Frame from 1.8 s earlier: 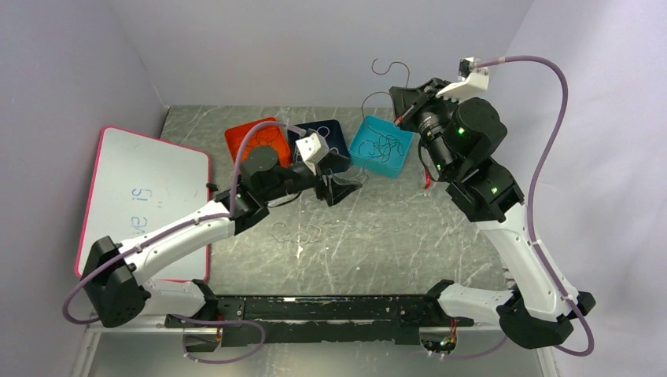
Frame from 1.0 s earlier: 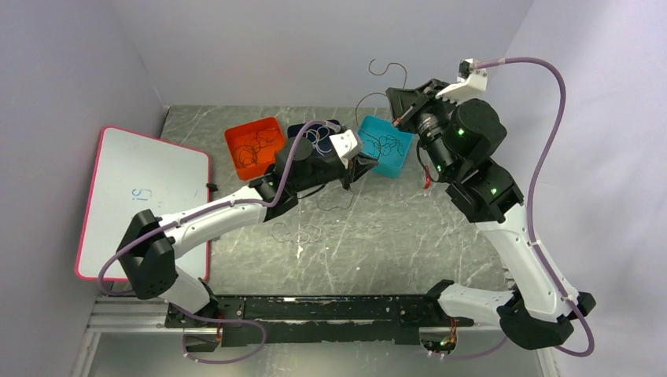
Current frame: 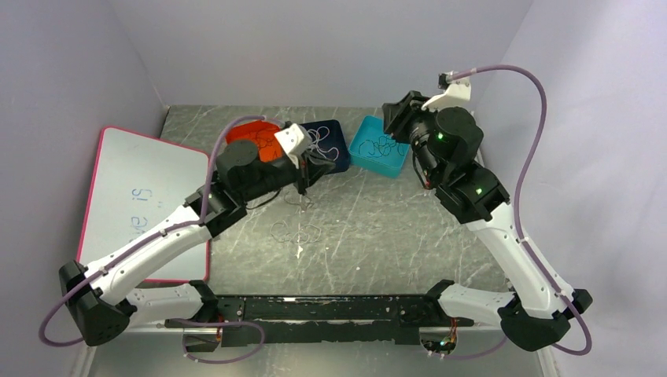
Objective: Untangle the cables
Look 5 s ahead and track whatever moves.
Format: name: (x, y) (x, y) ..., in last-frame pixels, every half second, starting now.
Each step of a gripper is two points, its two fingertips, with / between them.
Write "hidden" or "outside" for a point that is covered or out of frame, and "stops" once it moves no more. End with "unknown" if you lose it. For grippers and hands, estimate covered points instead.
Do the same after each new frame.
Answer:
thin brown cable: (302, 192) (281, 164) (268, 132) (260, 124) (259, 123) (256, 137) (253, 148) stops
robot's left gripper: (334, 162)/(334, 162) (305, 138)/(305, 138) (281, 118)/(282, 118) (270, 107)/(270, 108) (271, 104)/(271, 104) (273, 124)/(274, 124) (274, 137)/(274, 137) (269, 141)/(275, 142) (255, 125)/(276, 129) (253, 123)/(270, 127) (262, 119)/(274, 122)
robot's right gripper: (386, 104)/(400, 107) (378, 122)/(393, 124) (365, 154)/(378, 154) (363, 161)/(376, 161) (363, 162)/(375, 162) (362, 164)/(375, 165) (364, 166)/(377, 166) (364, 167)/(377, 167) (363, 168)/(376, 168) stops

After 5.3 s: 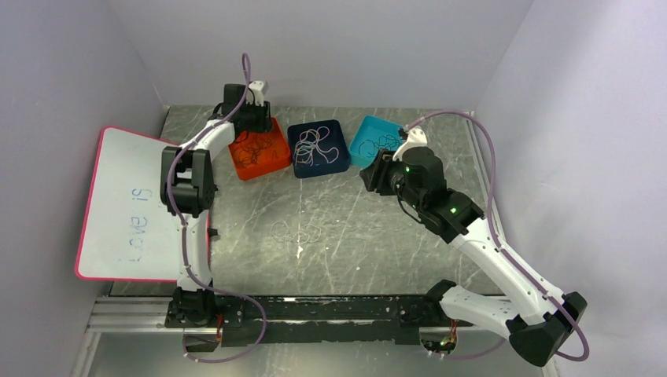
robot's left gripper: (265, 125)/(273, 127) (266, 142)/(273, 143) (258, 123)/(275, 127) (248, 106)/(267, 110) (250, 151)/(270, 154) (241, 162)/(262, 164) (246, 165)/(265, 166) stops
robot's right gripper: (362, 172)/(375, 172) (363, 173)/(376, 174) (363, 174)/(376, 174) (349, 180)/(362, 179) (310, 227)/(321, 222) (314, 231)/(327, 228) (318, 227)/(329, 227) (312, 228)/(319, 228) stops

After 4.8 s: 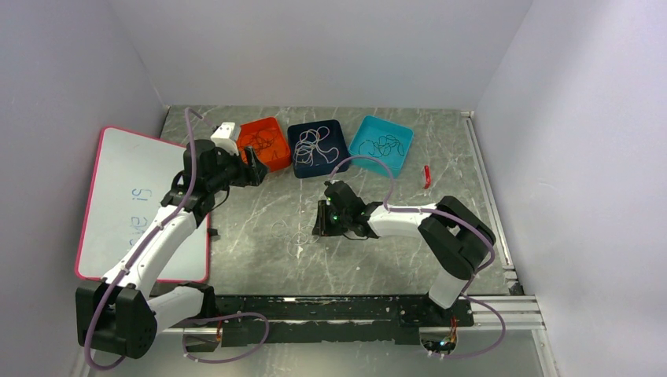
thin white cable: (297, 232) (298, 225) (298, 204) (305, 182) (303, 181) (300, 180) (300, 172) (311, 168) (345, 148) (343, 128) (344, 136)
robot's left gripper: (249, 166)/(268, 168) (249, 166)/(268, 168) (264, 154)/(282, 166) (276, 148)/(289, 169) (290, 149)/(300, 171) (311, 163)/(315, 176) (315, 170)/(316, 171) (319, 184)/(319, 185) (320, 197)/(320, 197) (320, 204)/(320, 204) (274, 185)/(282, 186)
robot's right gripper: (313, 233)/(319, 232) (315, 232)/(316, 232) (309, 185)/(309, 185) (313, 161)/(313, 161) (306, 161)/(306, 161) (301, 157)/(301, 156) (301, 151)/(301, 151) (320, 135)/(320, 135) (342, 104)/(343, 104) (360, 86)/(360, 86) (346, 90)/(346, 90)

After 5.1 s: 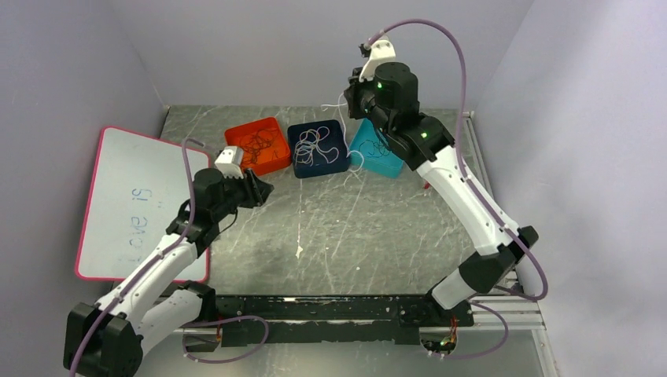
thin white cable: (347, 141) (336, 119) (335, 133) (329, 112) (326, 102) (324, 137) (325, 145) stops
robot's left gripper: (262, 185)/(272, 186) (250, 189)/(263, 189) (248, 190)/(260, 191) (247, 190)/(259, 191) (247, 190)/(259, 191) (246, 190)/(259, 191) (246, 190)/(259, 191) (246, 190)/(259, 191) (246, 190)/(259, 191) (246, 189)/(260, 191) (236, 173)/(256, 176)
robot's right gripper: (347, 92)/(347, 91) (348, 78)/(348, 78) (334, 88)/(334, 88) (332, 69)/(332, 69) (330, 67)/(330, 67) (323, 110)/(323, 110) (323, 127)/(324, 127) (321, 125)/(330, 125) (326, 118)/(341, 116) (331, 163)/(345, 159) (356, 158)/(386, 154)

